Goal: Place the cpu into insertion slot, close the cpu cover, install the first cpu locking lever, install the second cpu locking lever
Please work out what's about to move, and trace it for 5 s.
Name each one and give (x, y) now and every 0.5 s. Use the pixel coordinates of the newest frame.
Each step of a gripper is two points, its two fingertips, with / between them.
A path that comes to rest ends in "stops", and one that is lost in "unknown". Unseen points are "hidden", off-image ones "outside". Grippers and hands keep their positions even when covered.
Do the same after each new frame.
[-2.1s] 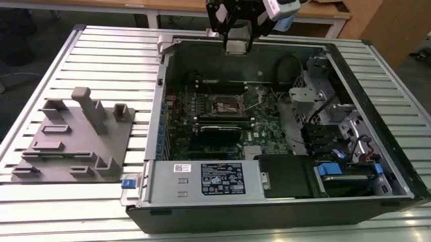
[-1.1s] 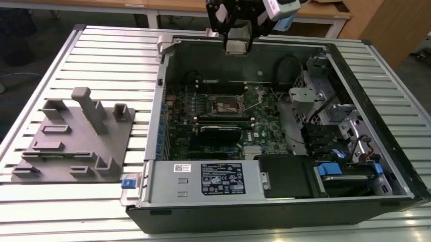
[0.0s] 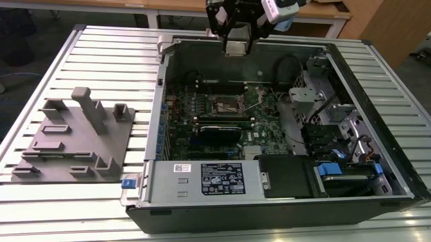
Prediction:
silver cpu chip: (236, 49) (235, 51) (235, 54) (234, 56) (233, 59) (233, 61) (232, 63) (232, 64) (232, 65) (232, 67) (231, 69)
gripper: (245, 58)/(225, 56) (244, 58)/(225, 57) (244, 61)/(225, 60) (243, 64)/(224, 62) (242, 66)/(224, 65) (242, 68)/(223, 67) (241, 70)/(223, 69) (241, 70)/(223, 69) stops

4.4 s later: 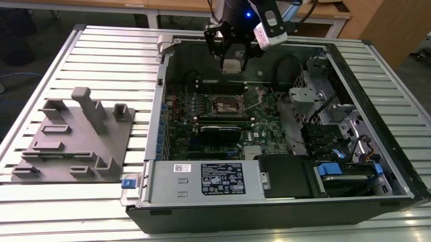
silver cpu chip: (232, 67) (231, 69) (231, 71) (231, 73) (230, 75) (230, 75) (230, 77) (228, 79) stops
gripper: (240, 73)/(222, 72) (240, 73)/(222, 72) (240, 75)/(222, 74) (239, 78)/(222, 77) (239, 81)/(221, 80) (239, 81)/(221, 81) (238, 82)/(221, 81) (237, 84)/(220, 83) (237, 87)/(219, 86) stops

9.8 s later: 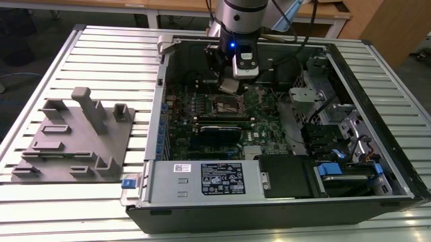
gripper: (238, 93)/(223, 87) (238, 93)/(223, 87) (238, 94)/(224, 87) (239, 95)/(225, 87) (239, 96)/(226, 87) (239, 97)/(227, 87) (239, 97)/(228, 87) (238, 98)/(229, 87) stops

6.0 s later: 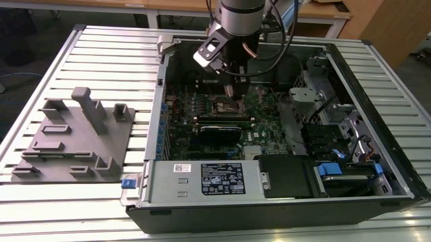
silver cpu chip: (230, 89) (229, 90) (229, 91) (228, 92) (228, 93) (227, 94) (226, 96) (226, 98) stops
gripper: (236, 102)/(234, 89) (236, 102)/(233, 89) (235, 103)/(233, 90) (234, 103)/(232, 90) (233, 103)/(231, 90) (232, 105)/(231, 92) (232, 107)/(230, 94) (231, 108)/(230, 95) stops

